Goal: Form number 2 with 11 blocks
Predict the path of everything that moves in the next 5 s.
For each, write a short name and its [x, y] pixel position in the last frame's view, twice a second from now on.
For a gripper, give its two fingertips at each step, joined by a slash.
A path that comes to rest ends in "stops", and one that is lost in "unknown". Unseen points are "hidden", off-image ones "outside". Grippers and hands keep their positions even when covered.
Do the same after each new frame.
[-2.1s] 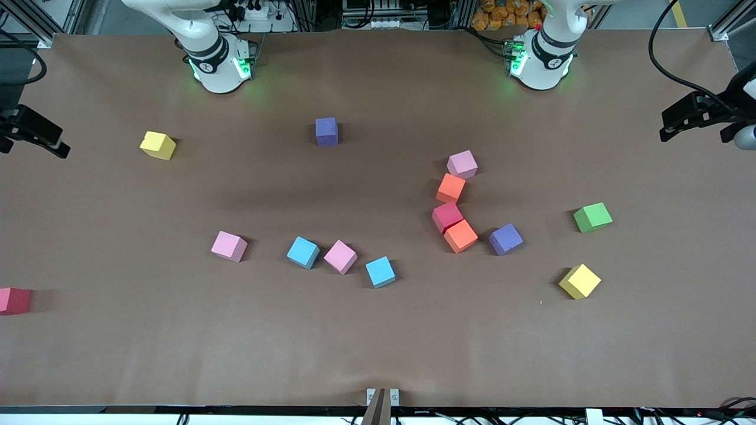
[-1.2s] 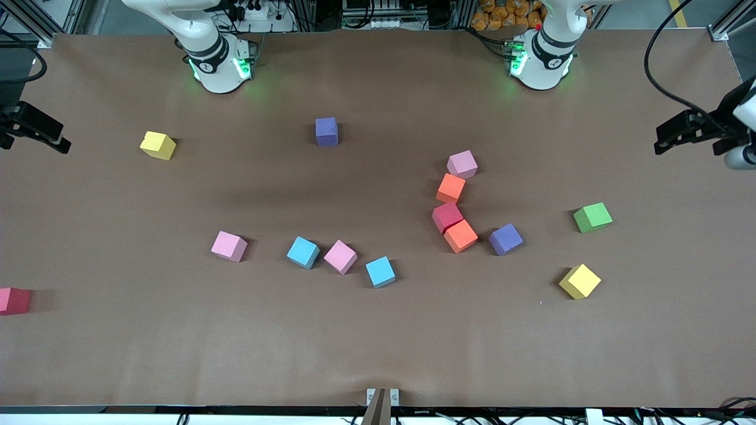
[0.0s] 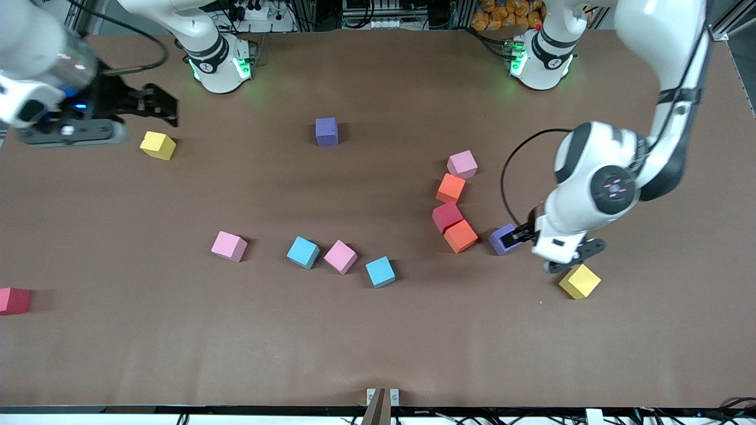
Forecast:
robot's left gripper: [510, 241]/[542, 226] [472, 243]/[499, 224] [446, 231]/[473, 214] [431, 226]/[458, 212] [431, 223]/[458, 208] [434, 223]/[461, 208] [438, 218]/[455, 209] [442, 226]/[459, 214] [446, 220]/[458, 205] [439, 215]/[449, 198] [441, 207]/[451, 189]
robot's right gripper: [124, 126]/[173, 122] [192, 135]/[236, 130] [229, 145]/[269, 140] [261, 142]/[296, 139] [285, 139]/[317, 136] [304, 133]/[334, 130] [309, 127]/[338, 123] [310, 131]/[338, 127] [311, 133]/[337, 130] stops

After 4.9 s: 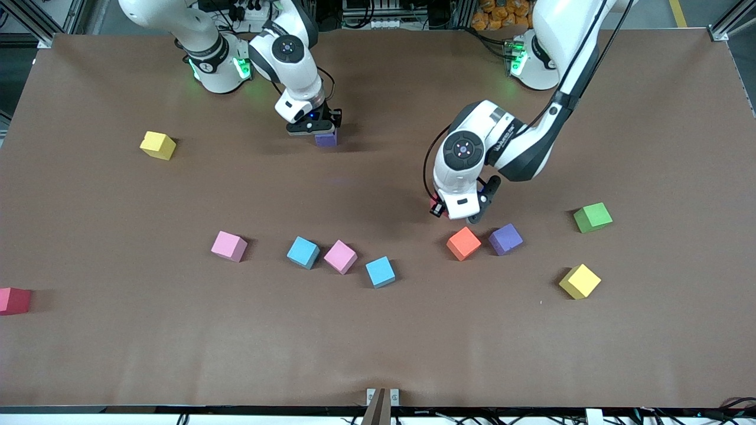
purple block: [326, 131] [329, 131] [333, 129] [340, 127] [350, 125] [359, 127] [366, 126] stops
crimson block: [444, 204] [445, 199] [446, 199] [446, 199] [446, 199] [446, 199] [446, 188] [444, 182] [441, 178] [433, 171] [429, 166]
robot's left gripper: [440, 209]/[450, 192] [443, 204]/[452, 187] [444, 204]/[453, 186] [445, 204]/[454, 186] [445, 204]/[454, 186] [445, 203]/[453, 186] [442, 193]/[450, 174] [443, 187]/[451, 168] [440, 184]/[446, 166] [429, 177]/[435, 158] [426, 174]/[431, 155]
robot's right gripper: [317, 134]/[332, 133] [320, 132]/[335, 132] [323, 130]/[338, 130] [330, 128]/[345, 127] [341, 126]/[356, 125] [351, 128]/[366, 127] [359, 126]/[374, 125] [358, 126]/[374, 125] [353, 125]/[378, 124] [353, 124]/[381, 123] [347, 115]/[378, 114]

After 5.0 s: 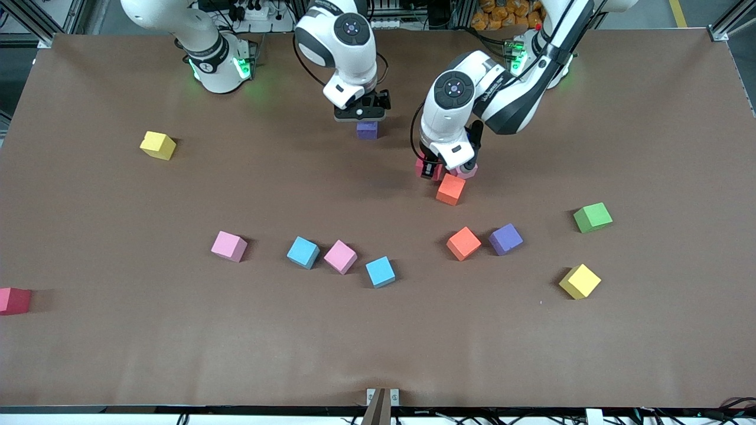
crimson block: [429, 166] [429, 166] [418, 157] [404, 141] [396, 132] [391, 126] [388, 124] stops
robot's left gripper: [426, 174]/[430, 155] [428, 174]/[431, 155] [419, 169]/[419, 150] [403, 149]/[402, 131] [394, 137]/[395, 119] [390, 133]/[391, 116] [387, 131]/[388, 115] [387, 131]/[387, 115] [384, 131]/[384, 114] [383, 130]/[383, 113] [383, 138]/[383, 121]
robot's right gripper: [349, 115]/[379, 114] [327, 134]/[358, 131] [291, 171]/[323, 163] [248, 207]/[282, 192] [207, 250]/[237, 226] [213, 259]/[235, 230] [210, 262]/[229, 233] [213, 264]/[229, 235] [220, 261]/[234, 232] stops

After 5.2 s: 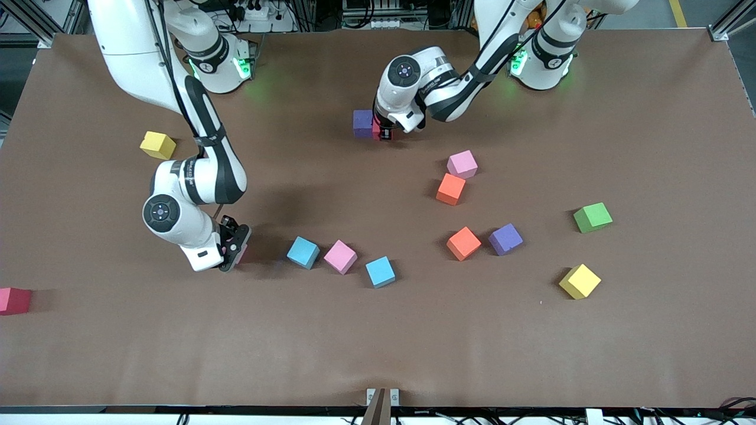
pink block: [229, 247] [230, 247] [232, 245] [238, 239] [284, 204] [333, 168] [379, 134] [400, 122] stops
robot's left gripper: [382, 136]/[382, 119] [382, 138]/[382, 113] [385, 137]/[386, 110] [393, 140]/[395, 111] [423, 179]/[426, 148] [451, 215]/[458, 184] [462, 241]/[477, 213] [466, 246]/[483, 219] [462, 253]/[479, 227] [458, 253]/[477, 230] [455, 254]/[474, 231]
robot's right gripper: [224, 258]/[234, 239] [225, 257]/[234, 240] [226, 254]/[235, 237] [232, 246]/[240, 228] [260, 234]/[266, 214] [323, 192]/[326, 172] [379, 138]/[382, 120] [402, 126]/[403, 109] stops

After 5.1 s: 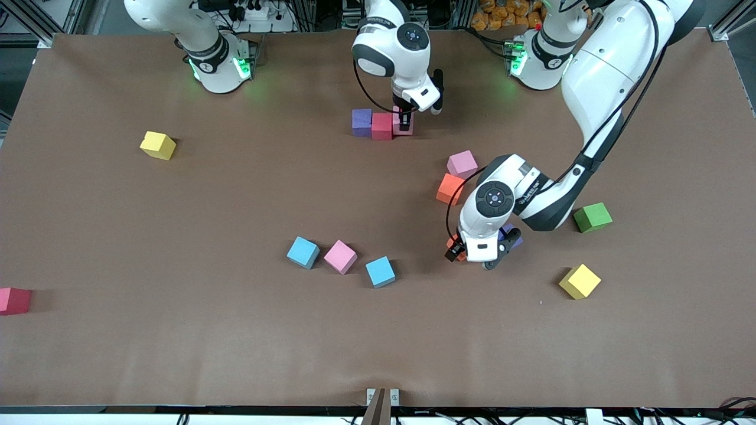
orange block: [463, 244] [464, 244] [465, 244] [465, 243] [462, 234] [455, 221] [445, 212] hidden [409, 175] [405, 169] [400, 162]
robot's left gripper: [454, 254]/[473, 231] [458, 251]/[470, 237] [459, 252]/[470, 236] [462, 250]/[473, 233] [459, 241]/[469, 223] [455, 228]/[463, 209] [435, 216]/[449, 201] [426, 209]/[444, 199] [403, 188]/[423, 182] [392, 171]/[412, 168] [387, 170]/[406, 167]
robot's right gripper: [404, 128]/[404, 113] [403, 130]/[404, 115] [403, 132]/[404, 117] [402, 132]/[403, 117] [402, 132]/[402, 117] [402, 135]/[403, 113] [403, 135]/[404, 110] [385, 131]/[386, 104] [344, 163]/[351, 133] [288, 216]/[306, 186] [271, 250]/[293, 223]

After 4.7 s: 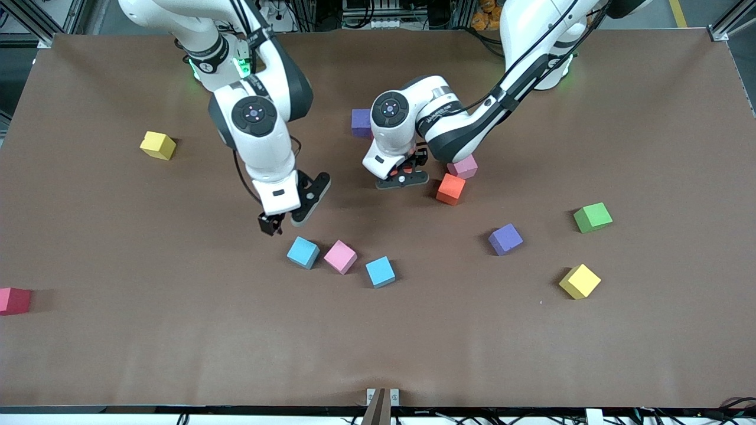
orange block: [403, 165] [398, 160] [398, 158] [399, 152] stops
robot's left gripper: [392, 171]/[411, 168] [386, 165]/[405, 163] [388, 158]/[406, 157] [389, 150]/[407, 149] [391, 148]/[409, 147] [390, 147]/[408, 146] [390, 145]/[408, 145] [384, 145]/[413, 143] [383, 148]/[412, 145] [403, 166]/[433, 159] [452, 190]/[482, 178]
robot's right gripper: [279, 231]/[299, 203] [273, 257]/[295, 231] [281, 259]/[305, 235] [283, 261]/[305, 237] [286, 263]/[307, 238] [287, 265]/[306, 238] [294, 262]/[312, 236] [295, 265]/[313, 239] [296, 264]/[314, 239] [302, 261]/[314, 244] [299, 256]/[311, 239]

